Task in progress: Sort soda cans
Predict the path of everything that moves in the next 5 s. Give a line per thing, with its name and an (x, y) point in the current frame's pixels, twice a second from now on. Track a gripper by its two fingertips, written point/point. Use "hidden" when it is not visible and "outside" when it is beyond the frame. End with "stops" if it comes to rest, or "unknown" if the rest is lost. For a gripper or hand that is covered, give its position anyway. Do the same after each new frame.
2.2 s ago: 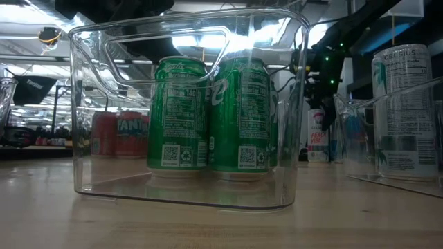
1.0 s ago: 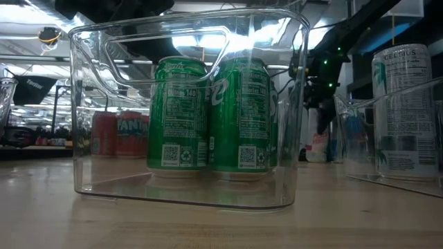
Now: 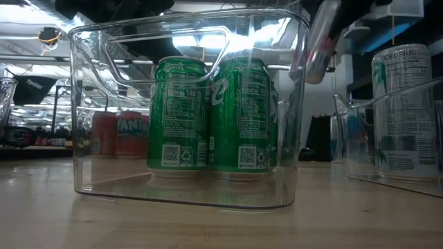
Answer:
white and pink Celsius can: (323, 40) (348, 10) (424, 0) (438, 54) (442, 107) hidden (442, 111) stops
robot's right gripper: (328, 33)/(309, 34) outside outside outside outside outside outside (372, 27)/(329, 17) (341, 71)/(317, 63) (355, 77)/(341, 71) (348, 84)/(341, 78)

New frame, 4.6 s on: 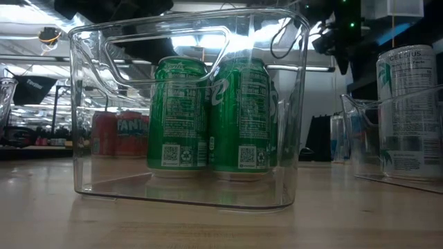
silver and blue Red Bull can: (355, 136) (355, 136) (355, 136) (355, 136) (355, 136) (355, 136) (355, 136) (356, 136) (359, 136) (364, 133) (356, 105)
robot's right gripper: (356, 79)/(343, 72) (348, 88)/(343, 82) (348, 107)/(348, 102) (348, 112)/(348, 107) (351, 117)/(352, 112) (353, 126)/(354, 121) (357, 132)/(357, 127) (355, 132)/(354, 127) (354, 139)/(353, 135) (362, 131)/(358, 129) (352, 104)/(345, 102)

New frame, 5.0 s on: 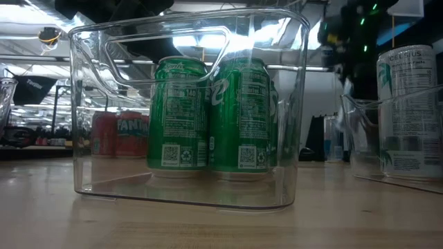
silver and blue Red Bull can: (356, 105) (328, 50) (306, 6) hidden hidden (434, 48) (433, 77) (433, 106) (430, 112) stops
robot's right gripper: (352, 104)/(345, 102) (326, 37)/(316, 37) outside outside outside/(385, 8) outside/(409, 59) outside/(405, 83) outside/(387, 93) outside/(369, 36) (342, 32)/(307, 27) (328, 69)/(309, 65)

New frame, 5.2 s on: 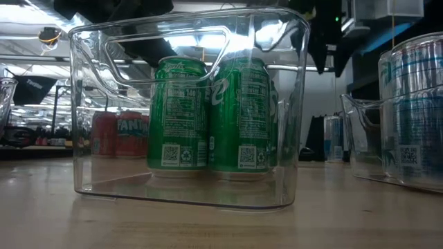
robot's right gripper: (338, 75)/(321, 72) (334, 101)/(322, 97) (339, 110)/(328, 106) (338, 111)/(327, 108) (336, 116)/(326, 112) (334, 115)/(324, 112) (335, 111)/(326, 109) (333, 120)/(324, 116) (332, 122)/(323, 119) (336, 112)/(326, 109) (339, 113)/(326, 108)

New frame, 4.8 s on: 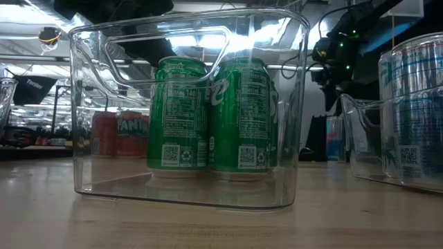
light blue Red Bull can: (336, 139) (336, 139) (336, 139) (336, 139) (336, 139) (336, 139) (335, 123) (331, 89) (331, 63) (352, 35) (377, 6)
robot's right gripper: (336, 112)/(326, 108) (338, 113)/(326, 107) (340, 121)/(327, 116) (339, 130)/(326, 127) (339, 138)/(326, 135) (339, 138)/(331, 136) (338, 126)/(327, 125) (335, 90)/(321, 88) (341, 63)/(320, 63) (348, 12)/(320, 14) outside

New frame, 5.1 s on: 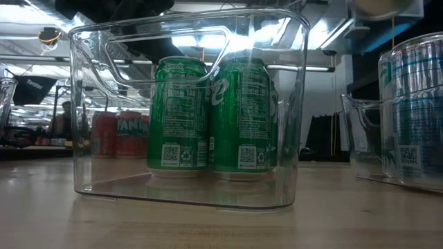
robot's left gripper: (193, 70)/(188, 64) (193, 71)/(188, 65) (193, 70)/(187, 66) (194, 70)/(187, 66) (193, 70)/(187, 67) (193, 70)/(187, 67) (193, 70)/(186, 67) (193, 70)/(186, 67) (193, 70)/(187, 67) (193, 71)/(187, 66) (187, 80)/(187, 77)
robot's right gripper: outside outside outside outside outside outside outside outside outside (322, 16)/(298, 2) (294, 40)/(277, 26)

